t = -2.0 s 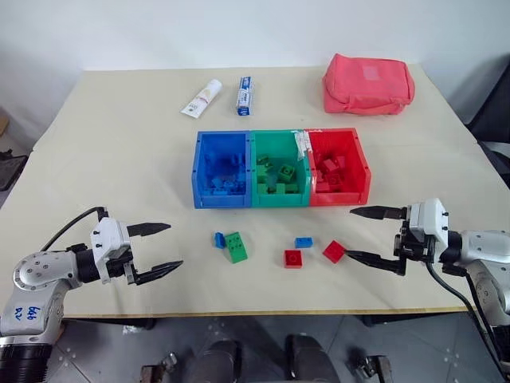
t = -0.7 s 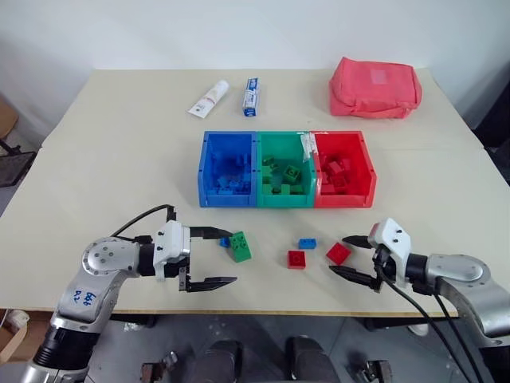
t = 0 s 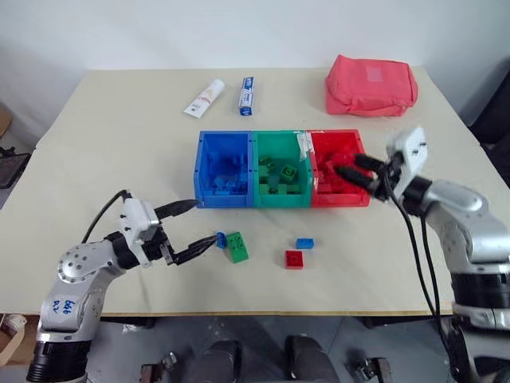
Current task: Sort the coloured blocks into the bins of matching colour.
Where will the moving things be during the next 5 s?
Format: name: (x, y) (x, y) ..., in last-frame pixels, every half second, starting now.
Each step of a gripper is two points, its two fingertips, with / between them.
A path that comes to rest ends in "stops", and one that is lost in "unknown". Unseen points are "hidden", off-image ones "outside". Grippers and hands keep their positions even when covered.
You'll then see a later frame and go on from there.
red square block: (339, 162) (333, 165) (321, 165) (328, 168) (327, 168) hidden hidden (321, 165) (322, 165) (328, 168) (328, 167)
small blue block: (304, 243) (304, 243) (299, 241) (304, 243) (304, 242) (243, 176) (217, 166) (218, 168) (218, 168) (225, 166) (224, 166)
red square block: (294, 259) (294, 259) (288, 257) (293, 259) (291, 259) (288, 259) (287, 258) (286, 258) (287, 258) (291, 259) (315, 192)
left gripper: (199, 202)/(218, 237) (210, 218)/(222, 257) (223, 231)/(229, 274) (211, 228)/(220, 267) (198, 226)/(209, 263) (165, 218)/(187, 247) (162, 217)/(184, 244) (183, 223)/(197, 257) (210, 231)/(218, 270) (210, 231)/(221, 270) (216, 204)/(231, 243)
right gripper: (351, 157)/(333, 168) (368, 200)/(354, 224) (379, 227)/(368, 263) (312, 223)/(308, 255) (300, 237)/(296, 247) (243, 171)/(237, 182) (250, 163)/(244, 186) (330, 211)/(326, 251) (320, 225)/(322, 266) (280, 247)/(285, 272) (316, 183)/(306, 201)

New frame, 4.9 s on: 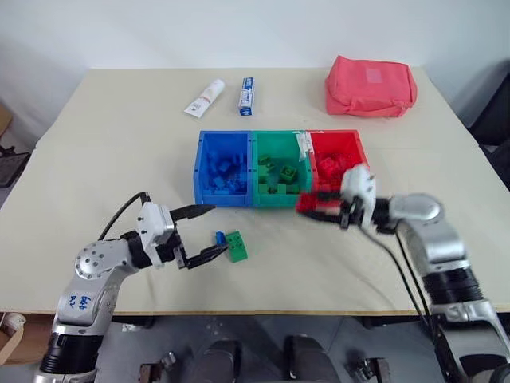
red square block: (307, 203) (348, 144) (343, 153) (338, 161) (339, 161) (339, 161) (342, 161) (338, 159) stops
large green block: (236, 247) (235, 247) (237, 246) (240, 246) (241, 244) (243, 243) (264, 214) (292, 145) (287, 173) (288, 177) (288, 177)
narrow blue block: (221, 239) (220, 240) (222, 239) (224, 239) (222, 241) (215, 244) (211, 245) (209, 247) stops
left gripper: (216, 207)/(229, 246) (218, 199)/(235, 234) (223, 217)/(229, 257) (232, 234)/(228, 277) (250, 238)/(240, 267) (257, 242)/(247, 258) (281, 207)/(277, 225) (300, 129)/(312, 149) (223, 169)/(235, 202) (201, 208)/(211, 241) (212, 232)/(221, 262)
right gripper: (308, 194)/(300, 212) (351, 146)/(333, 165) (343, 187)/(334, 217) (335, 225)/(334, 267) (338, 233)/(338, 275) (341, 237)/(341, 280) (350, 215)/(341, 253) (379, 193)/(357, 222) (356, 195)/(340, 230) (337, 204)/(328, 243) (330, 215)/(324, 255)

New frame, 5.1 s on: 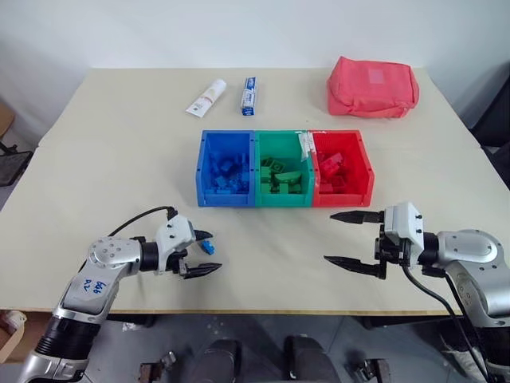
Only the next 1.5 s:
narrow blue block: (207, 247) (211, 227) (215, 201) (216, 182)
left gripper: (214, 235)/(222, 265) (215, 212)/(225, 236) (216, 179)/(230, 205) (195, 176)/(211, 203)
right gripper: (329, 216)/(324, 256) (340, 207)/(329, 246) (350, 195)/(333, 232) (356, 191)/(336, 227)

